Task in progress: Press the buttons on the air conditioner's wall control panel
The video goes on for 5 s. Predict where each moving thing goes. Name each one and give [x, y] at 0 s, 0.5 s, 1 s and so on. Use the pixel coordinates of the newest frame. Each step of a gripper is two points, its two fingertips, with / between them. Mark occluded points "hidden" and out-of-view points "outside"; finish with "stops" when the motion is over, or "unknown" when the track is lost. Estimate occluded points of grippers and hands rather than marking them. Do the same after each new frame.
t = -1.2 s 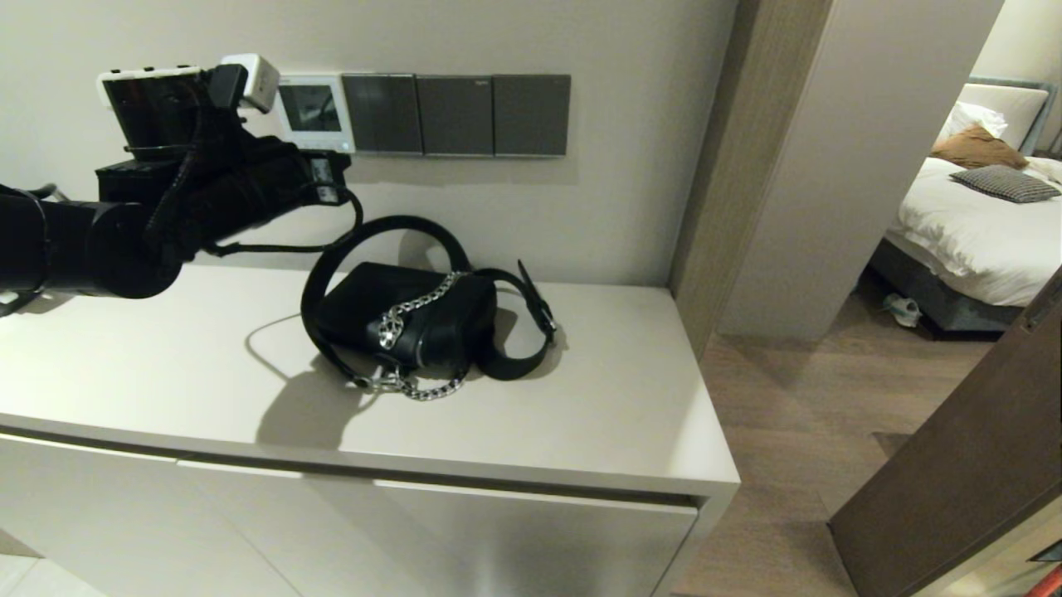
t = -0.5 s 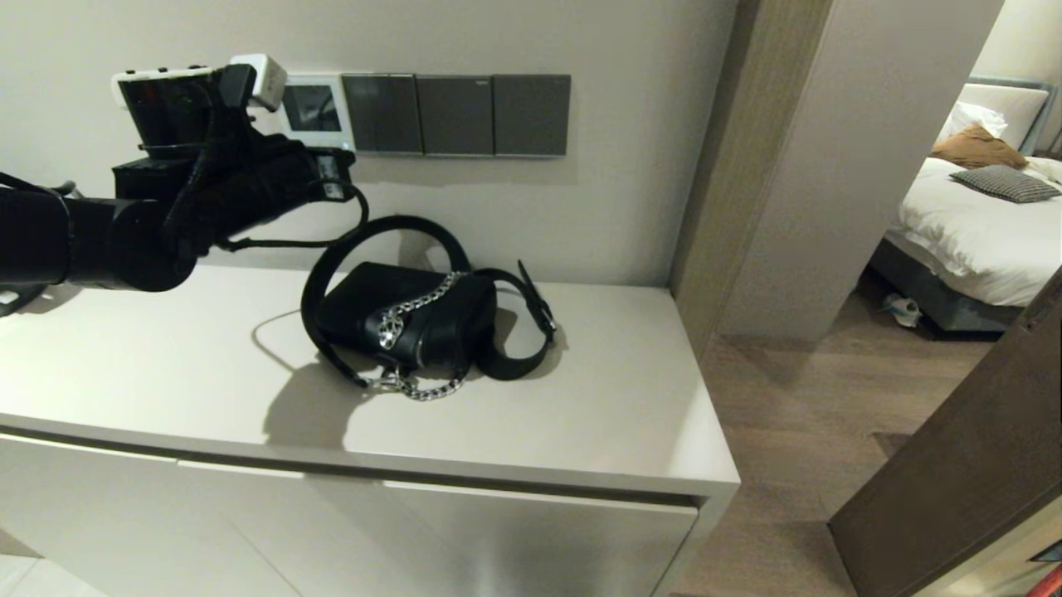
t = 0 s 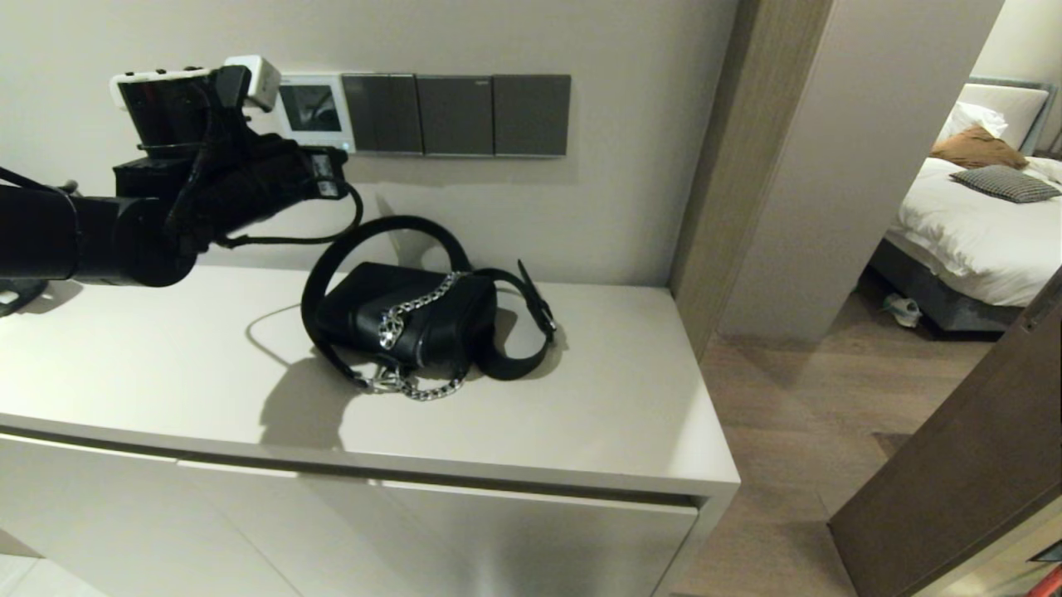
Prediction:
robot's left gripper: [336, 145]/[338, 145] [335, 146]/[336, 146] [332, 143]/[334, 143] [334, 144]/[335, 144] [329, 142]/[331, 142] [296, 124]/[298, 124] [206, 159]/[208, 159] [21, 230]/[24, 230] outside outside outside

